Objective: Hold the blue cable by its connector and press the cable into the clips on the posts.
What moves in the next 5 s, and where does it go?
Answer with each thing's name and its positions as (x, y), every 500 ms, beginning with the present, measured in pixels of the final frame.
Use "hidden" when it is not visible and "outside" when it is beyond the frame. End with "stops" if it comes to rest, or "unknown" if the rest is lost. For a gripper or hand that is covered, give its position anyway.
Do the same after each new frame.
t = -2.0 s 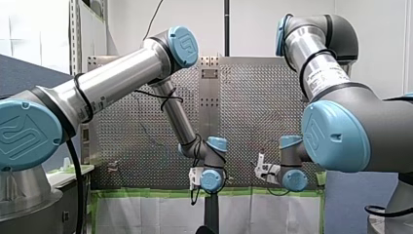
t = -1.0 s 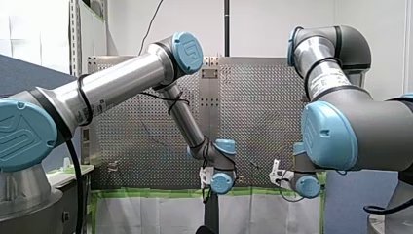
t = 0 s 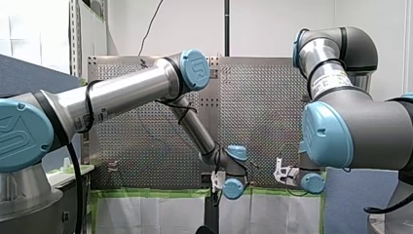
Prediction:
robot's left gripper: (242, 175) (243, 172) (245, 171) (248, 177) (249, 174) (248, 170) (245, 168) (242, 167) (241, 166) (240, 172) (237, 172)
robot's right gripper: (290, 173) (289, 174) (290, 181) (291, 179) (293, 178) (294, 178) (293, 177) (293, 175) stops

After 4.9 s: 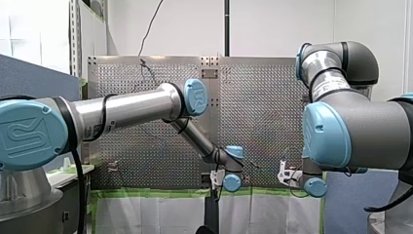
robot's left gripper: (238, 172) (236, 172) (237, 168) (236, 164) (236, 164) (240, 166) (250, 167) (252, 163) (257, 164) (252, 170) (252, 170)

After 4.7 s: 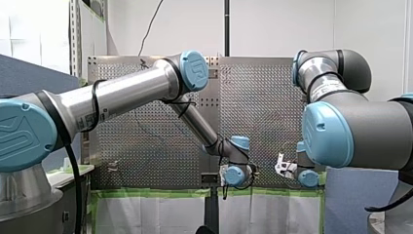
robot's left gripper: (252, 170) (252, 170) (253, 171) (255, 170) (251, 154) (242, 147) (236, 143) (230, 138) (220, 132) (215, 124) (209, 115)

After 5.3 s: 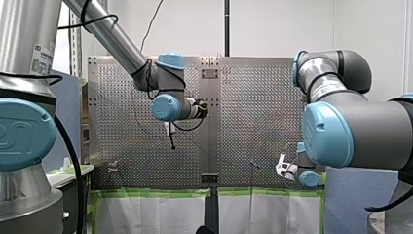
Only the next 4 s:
robot's left gripper: (205, 109) (194, 107) stops
robot's right gripper: (289, 170) (293, 159) (293, 155) stops

